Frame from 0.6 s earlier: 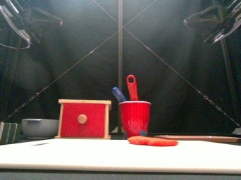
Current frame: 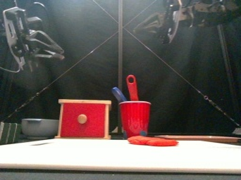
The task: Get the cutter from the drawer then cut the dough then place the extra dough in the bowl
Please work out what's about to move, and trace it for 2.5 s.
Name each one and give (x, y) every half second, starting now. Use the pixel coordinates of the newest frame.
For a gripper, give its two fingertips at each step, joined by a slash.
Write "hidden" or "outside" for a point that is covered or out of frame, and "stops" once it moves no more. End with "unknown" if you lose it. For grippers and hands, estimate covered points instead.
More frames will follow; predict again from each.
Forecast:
red drawer with wooden knob: (83, 120) (83, 120) (83, 120) (83, 120) (80, 120) (76, 119)
robot's left gripper: (60, 69)/(60, 47) (59, 101)/(74, 83) (70, 116)/(89, 101) (73, 123)/(89, 111) (70, 122)/(85, 111) (63, 121)/(80, 108)
robot's right gripper: (128, 38)/(128, 38) (98, 83)/(99, 83) (94, 101)/(94, 101) stops

